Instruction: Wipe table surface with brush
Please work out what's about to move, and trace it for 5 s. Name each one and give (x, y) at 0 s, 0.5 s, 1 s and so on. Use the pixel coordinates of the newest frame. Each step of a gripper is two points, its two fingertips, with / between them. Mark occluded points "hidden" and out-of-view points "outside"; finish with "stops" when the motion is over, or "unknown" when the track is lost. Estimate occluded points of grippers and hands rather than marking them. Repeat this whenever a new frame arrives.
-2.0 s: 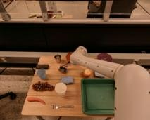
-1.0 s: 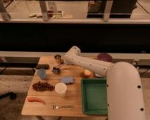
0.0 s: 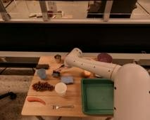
black-handled dish brush: (65, 69) (69, 68) (72, 67) (72, 67) (72, 65) (71, 65) (68, 65) (67, 66) (66, 69) (66, 69) (71, 69)
robot's right gripper: (65, 65)/(65, 64) (69, 65)/(69, 63) (74, 64)/(74, 63) (72, 64)/(73, 62) (72, 62)/(72, 60) (71, 62)/(71, 60) (68, 62)/(68, 60) (67, 63)/(67, 61) (66, 65)/(66, 63) (66, 66)/(66, 64) (72, 65)/(72, 63)

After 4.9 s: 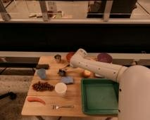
black-handled dish brush: (71, 69) (73, 68) (72, 67) (71, 66) (69, 65) (66, 65) (66, 67) (67, 68) (69, 68) stops
robot's right gripper: (71, 65)/(71, 64) (74, 65)/(74, 63) (72, 64)/(72, 62) (72, 62)/(71, 60) (70, 61)/(70, 60) (66, 62)/(65, 60) (66, 63)/(65, 61) (66, 65)/(65, 64) (67, 65)/(67, 64) (72, 65)/(72, 63) (71, 64)/(71, 63)

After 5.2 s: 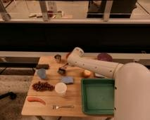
black-handled dish brush: (70, 67) (69, 65) (68, 66) (66, 66) (65, 68) (64, 70) stops
robot's right gripper: (70, 63)/(70, 62) (70, 62)/(70, 60) (68, 62)/(68, 60) (66, 63)/(66, 61) (64, 65)/(64, 63) (65, 66)/(65, 65) (64, 67)/(64, 65) (64, 67)/(64, 66) (64, 67)/(64, 66) (64, 71)/(65, 62) (64, 73)/(66, 60)

